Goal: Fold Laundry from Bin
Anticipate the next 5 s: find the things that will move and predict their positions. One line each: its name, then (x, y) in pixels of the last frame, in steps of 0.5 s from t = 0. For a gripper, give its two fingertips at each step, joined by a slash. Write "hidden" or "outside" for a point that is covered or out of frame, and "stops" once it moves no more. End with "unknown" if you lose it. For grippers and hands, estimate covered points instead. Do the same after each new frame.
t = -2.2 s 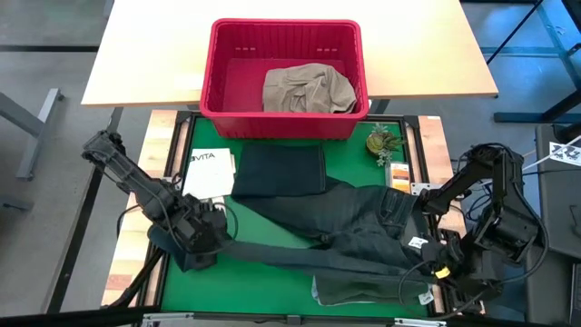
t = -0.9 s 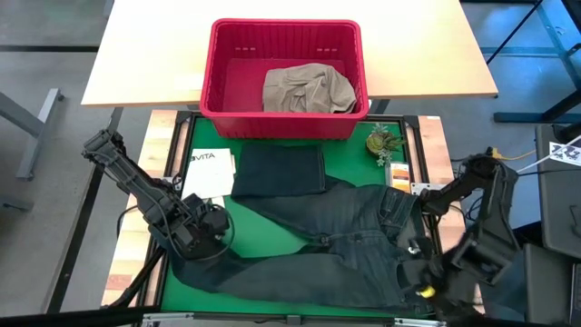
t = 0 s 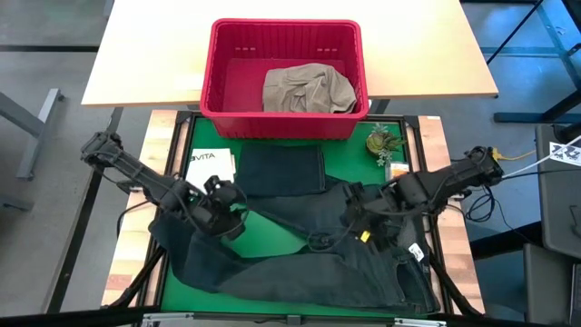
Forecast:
left gripper: (237, 224)/(249, 205) (281, 205)/(286, 186) (312, 197)/(317, 180) (316, 191)/(317, 186) (309, 196)/(310, 192) (302, 202)/(303, 198) (296, 207)/(298, 201) (291, 210)/(295, 198) (271, 212)/(277, 196) (230, 213)/(239, 196) (203, 211)/(215, 195)
right gripper: (345, 239)/(336, 221) (338, 228)/(330, 210) (337, 226)/(330, 208) (337, 226)/(330, 208) (337, 226)/(330, 208) (337, 226)/(330, 208) (337, 226)/(330, 208) (337, 226)/(330, 208) (336, 227)/(328, 208) (329, 233)/(321, 215) (321, 242)/(313, 226)

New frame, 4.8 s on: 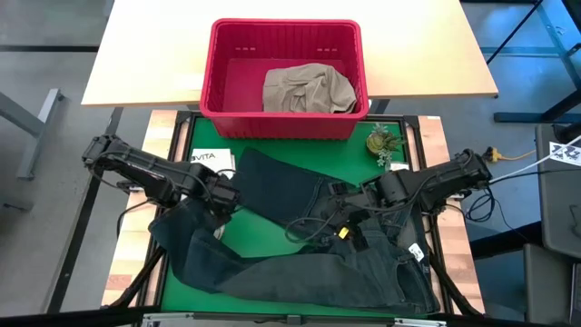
left gripper: (208, 213)/(220, 196) (196, 208)/(207, 193) (191, 205)/(197, 197) (192, 204)/(195, 201) (215, 208)/(218, 205) (228, 214)/(231, 210) (233, 218)/(235, 214) (233, 218)/(236, 215) (233, 219)/(236, 215) (222, 225)/(231, 216) (214, 230)/(230, 217)
right gripper: (320, 242)/(312, 225) (321, 243)/(313, 227) (335, 260)/(325, 243) (329, 259)/(319, 243) (307, 261)/(299, 243) (278, 253)/(273, 234) (244, 230)/(243, 211) (238, 225)/(239, 210) (239, 223)/(238, 217) (248, 236)/(246, 233) (253, 245)/(251, 242)

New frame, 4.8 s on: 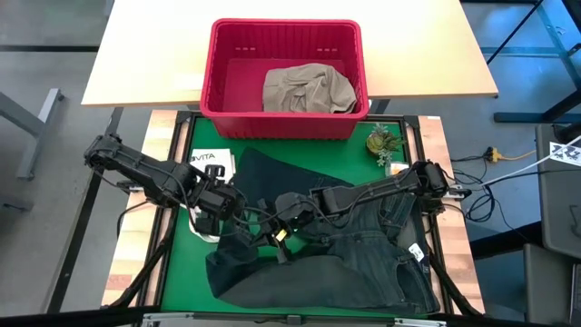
left gripper: (212, 229)/(228, 216) (217, 233)/(232, 219) (226, 234)/(236, 226) (220, 246)/(225, 241) (206, 254)/(209, 251) (186, 258)/(189, 255) (180, 273)/(182, 271) (185, 288)/(187, 285) (175, 292)/(178, 289) (171, 282)/(174, 280) (175, 270)/(178, 268)
right gripper: (251, 244)/(250, 241) (256, 247)/(254, 243) (256, 246)/(254, 243) (247, 237)/(246, 233) (233, 223)/(232, 220) (219, 213)/(218, 209) (202, 217)/(201, 214) (200, 230)/(198, 226) (200, 233)/(198, 229) (203, 213)/(202, 209) (206, 198)/(204, 195)

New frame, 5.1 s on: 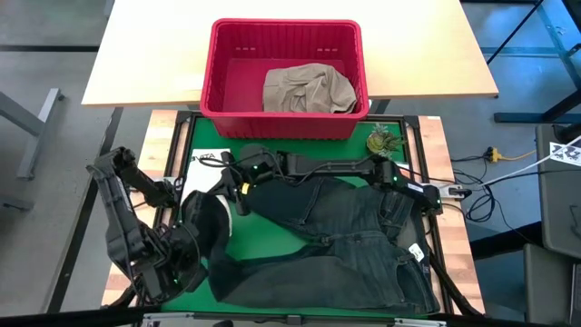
left gripper: (177, 267)/(180, 264) (177, 264)/(180, 262) (177, 264)/(180, 262) (171, 271)/(177, 266) (173, 276)/(184, 268) (200, 278)/(216, 266) (218, 274)/(235, 260) (231, 268)/(247, 253) (231, 269)/(247, 254) (235, 277)/(250, 263) (242, 284)/(255, 271)
right gripper: (206, 195)/(204, 192) (214, 194)/(211, 178) (252, 195)/(249, 177) (273, 212)/(268, 193) (289, 235)/(282, 217) (300, 271)/(291, 254) (313, 288)/(303, 273) (325, 296)/(316, 282) (330, 302)/(322, 292) stops

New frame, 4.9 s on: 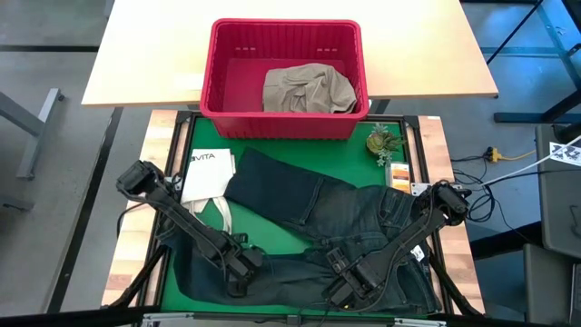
left gripper: (243, 285)/(256, 272) (240, 282)/(253, 269) (236, 279)/(251, 266) (238, 279)/(251, 265) (244, 281)/(253, 272) (248, 280)/(253, 275) (251, 273)/(255, 270) (252, 270)/(256, 266) stops
right gripper: (329, 302)/(323, 294) (329, 302)/(323, 294) (329, 302)/(323, 294) (329, 302)/(323, 294) (329, 302)/(323, 294) (329, 302)/(323, 294) (328, 301)/(323, 294) (330, 302)/(322, 291) (321, 287)/(312, 273) (307, 265)/(301, 254) (305, 258)/(302, 252)

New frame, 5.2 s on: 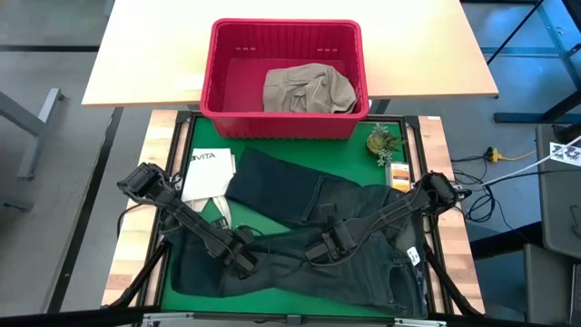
left gripper: (251, 268)/(254, 264) (251, 270)/(254, 266) (250, 272)/(255, 267) (249, 276)/(257, 267) (252, 273)/(264, 261) (219, 265)/(234, 253) (178, 256)/(195, 244) (173, 254)/(190, 243) stops
right gripper: (305, 256)/(302, 252) (305, 256)/(302, 252) (305, 256)/(302, 249) (306, 255)/(301, 245) (306, 257)/(299, 242) (311, 248)/(304, 231) (318, 236)/(310, 218) (323, 237)/(316, 219) stops

